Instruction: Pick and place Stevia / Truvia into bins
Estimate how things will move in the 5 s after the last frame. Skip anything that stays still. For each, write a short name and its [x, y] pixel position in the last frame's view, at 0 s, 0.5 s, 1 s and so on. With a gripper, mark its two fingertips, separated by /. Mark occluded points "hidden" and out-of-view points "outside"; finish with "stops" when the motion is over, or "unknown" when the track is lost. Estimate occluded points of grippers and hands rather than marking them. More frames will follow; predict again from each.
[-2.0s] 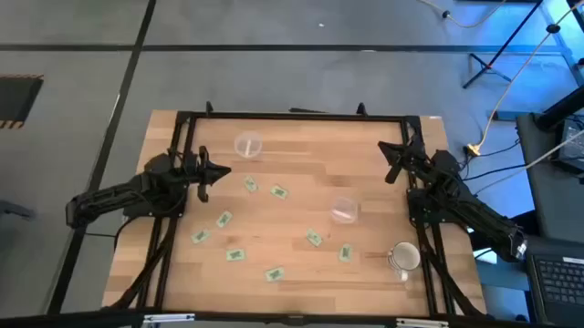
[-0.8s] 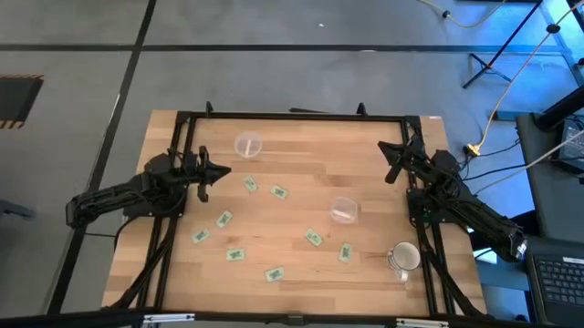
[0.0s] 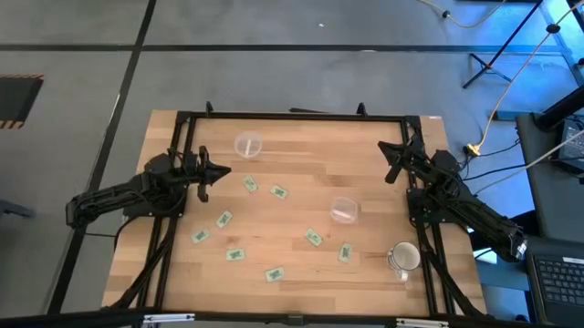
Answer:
robot's left gripper: [232, 170]/[232, 170] [232, 170]/[232, 170] [231, 166]/[231, 166] [231, 164]/[231, 165] [231, 164]/[231, 165] [233, 164]/[234, 171] [237, 172]/[237, 179] [249, 170]/[249, 177] [252, 178]/[251, 184] [252, 184]/[251, 188] [253, 187]/[252, 192]

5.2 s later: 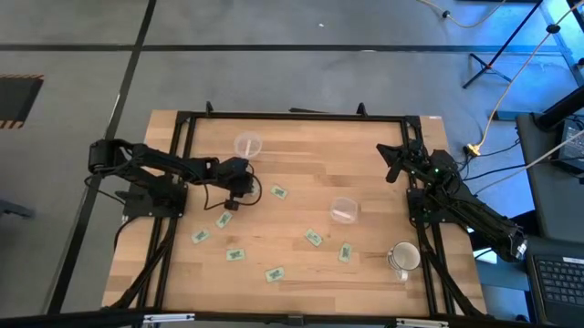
green sweetener packet: [250, 184] [253, 187] [253, 187] hidden hidden hidden hidden [248, 147] [249, 149] hidden [249, 149]
robot's left gripper: [252, 189]/[252, 193] [254, 191]/[254, 193] [254, 192]/[254, 192] [253, 188]/[253, 188] [254, 167]/[254, 167] [247, 150]/[247, 150] [249, 146]/[249, 146] [248, 148]/[248, 148] [249, 144]/[249, 146] [262, 153]/[262, 154] [270, 183]/[269, 186]

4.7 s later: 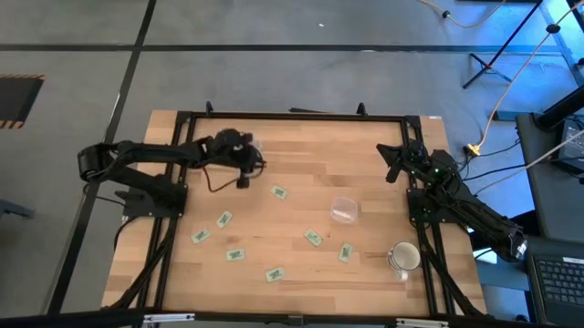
green sweetener packet: [279, 191] [279, 191] [279, 191] [278, 191] [277, 190] [276, 190] hidden [276, 187] [275, 187] [275, 187] [269, 178]
robot's left gripper: [267, 165]/[267, 168] [271, 189]/[270, 192] [278, 187]/[276, 193] [279, 189]/[278, 193] [279, 188]/[278, 193] [277, 191]/[277, 192] [276, 191]/[275, 196] [274, 187]/[274, 190] stops

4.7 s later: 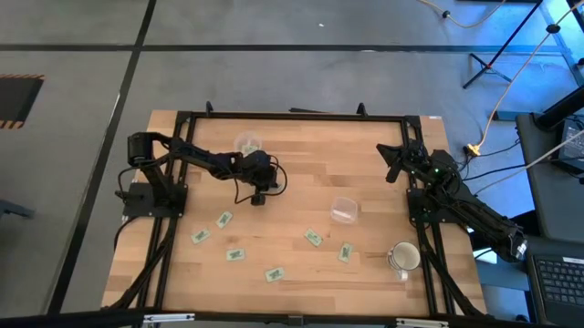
green sweetener packet: [275, 187] [266, 173] [256, 159] [247, 145] [251, 146] stops
robot's left gripper: [275, 187]/[275, 188] [274, 184]/[274, 185] [262, 161]/[262, 161] [248, 141]/[249, 142] [248, 142]/[250, 144] [252, 150]/[253, 152] [243, 189]/[243, 192] [236, 210]/[235, 214] [228, 213]/[227, 219] [223, 222]/[223, 229] [221, 225]/[221, 232]

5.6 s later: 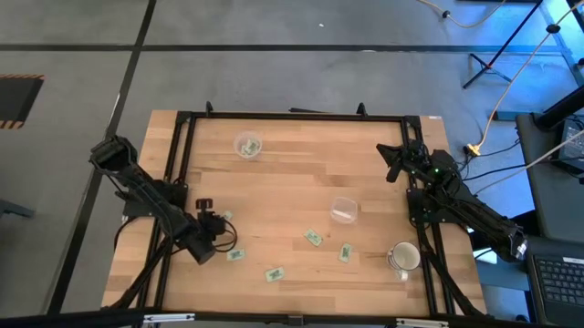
robot's left gripper: [219, 221]/[219, 228] [220, 223]/[221, 229] [222, 222]/[221, 229] [223, 222]/[223, 229] [226, 223]/[225, 227] [232, 223]/[231, 227] [231, 223]/[231, 225] [230, 220]/[229, 221] [244, 200]/[245, 201] [250, 158]/[251, 158] [250, 148]/[250, 148]

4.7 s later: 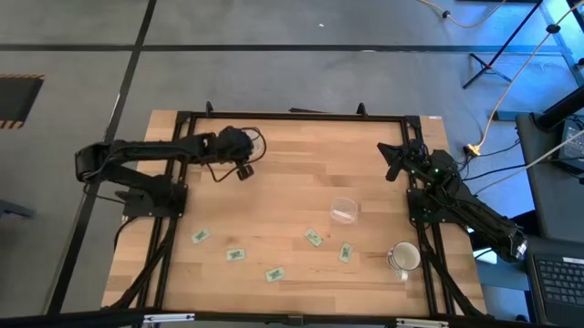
robot's left gripper: [252, 152]/[252, 153] [250, 147]/[251, 147] [248, 147]/[249, 149] [247, 144]/[248, 147] [256, 150]/[257, 154] [260, 190]/[259, 199] [220, 225]/[220, 232] [208, 225]/[208, 233] [207, 223]/[207, 231] [207, 226]/[206, 234] [205, 228]/[204, 235]

